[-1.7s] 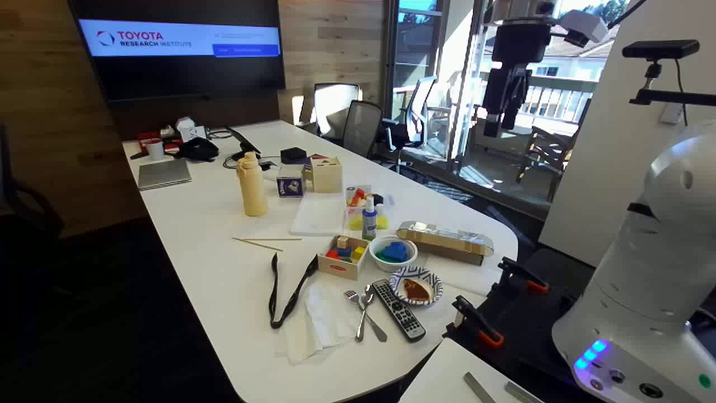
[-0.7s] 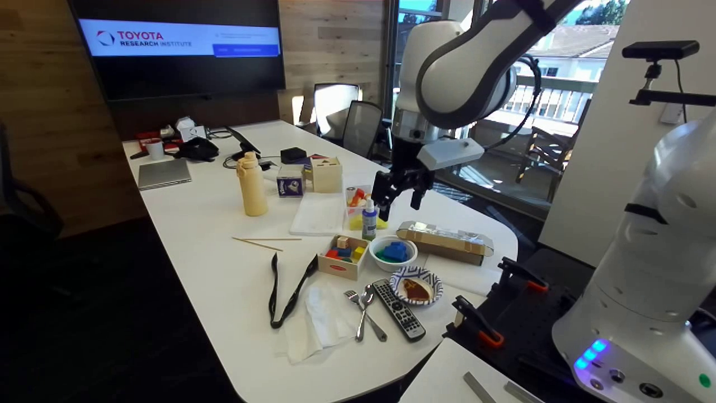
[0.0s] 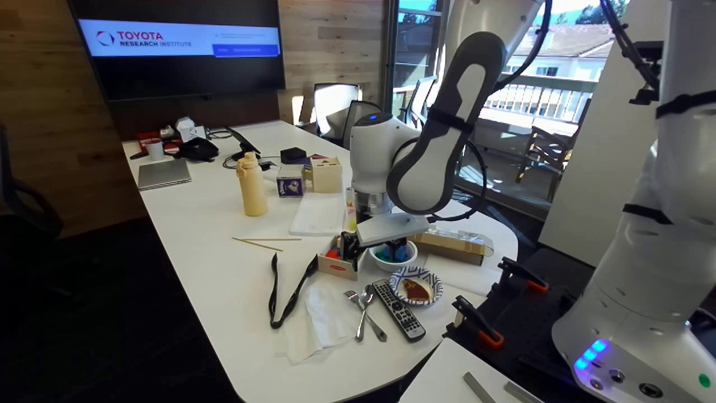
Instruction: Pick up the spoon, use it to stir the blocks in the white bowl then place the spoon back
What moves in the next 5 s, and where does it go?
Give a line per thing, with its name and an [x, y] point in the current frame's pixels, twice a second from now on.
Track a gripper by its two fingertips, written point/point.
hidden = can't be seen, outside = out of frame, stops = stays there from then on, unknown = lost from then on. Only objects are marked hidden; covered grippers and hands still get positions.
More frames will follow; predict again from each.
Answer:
metal spoon: [365, 311] [365, 311] [365, 311] [365, 311] [362, 312] [359, 312] [355, 312] [351, 308] [338, 281] [342, 255] [360, 243]
crumpled white tissue: [329, 316] [329, 316] [329, 316] [329, 316] [332, 317] [335, 319] [338, 320] [336, 319] [324, 297] [330, 274] [346, 266]
gripper: [389, 259]/[356, 268] [359, 310]/[324, 317] [356, 316]/[320, 319] [371, 318]/[338, 319] [373, 316]/[341, 315] [360, 318]/[343, 317] [356, 319]/[354, 319] [354, 317]/[352, 317] [337, 282]/[334, 282] [338, 253]/[336, 253] [354, 253]/[352, 252]

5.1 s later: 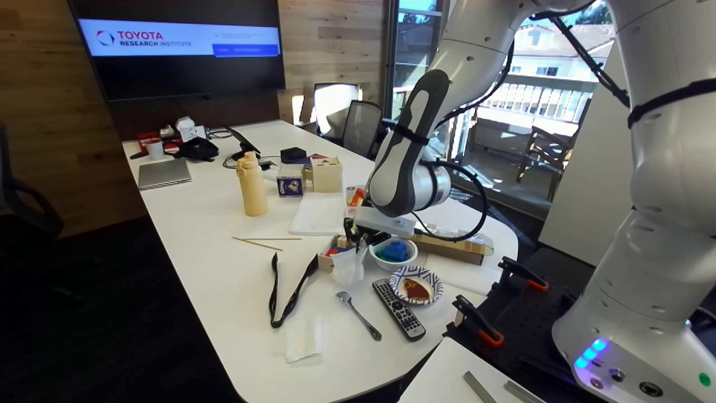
metal spoon: [362, 242] [379, 242] [384, 246] [388, 251] [392, 256] [399, 252] [390, 249] [383, 250] [385, 256] [391, 262] [392, 257]
crumpled white tissue: [348, 265] [361, 267] [365, 272] [368, 277] [371, 282] [382, 276] [377, 272] stops
blue block: [396, 251] [396, 251] [398, 251] [400, 252] [403, 253] [408, 256] stops
gripper: [358, 252]/[356, 251] [374, 253]/[371, 252] [384, 260]/[382, 260] [384, 269]/[382, 269] [389, 272]/[387, 272] [403, 260]/[401, 260] [393, 258]/[391, 258] [378, 259]/[375, 258] [384, 268]/[382, 268] [386, 273]/[384, 272] [390, 271]/[389, 270]

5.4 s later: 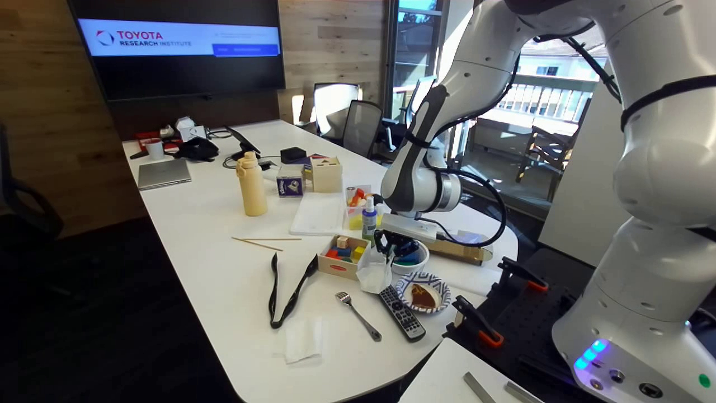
metal spoon: [393, 253] [382, 243] [385, 242] [392, 249] [399, 255] [399, 258] [386, 255] [373, 251] [362, 257] [356, 280] [350, 302]
crumpled white tissue: [374, 270] [368, 266] [368, 265] [374, 270] [380, 275] [380, 279] [370, 279] [361, 280] [356, 287] [361, 305] [366, 324]
gripper: [390, 264]/[388, 263] [378, 254]/[376, 253] [379, 253]/[377, 252] [391, 255]/[389, 254] [393, 267]/[391, 266] [406, 272]/[404, 271] [405, 254]/[403, 254] [370, 245]/[368, 245] [371, 282]/[369, 282] [371, 292]/[369, 294] [359, 306]/[357, 308]

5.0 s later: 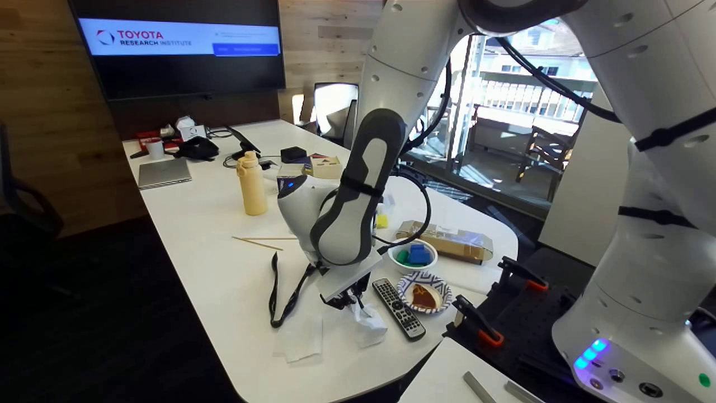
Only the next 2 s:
metal spoon: [350, 302] [343, 312] [340, 313] stops
gripper: [359, 306]/[357, 308] [349, 315]/[347, 316] [347, 316]/[341, 320] [345, 302]/[323, 319] [326, 254]/[294, 272]

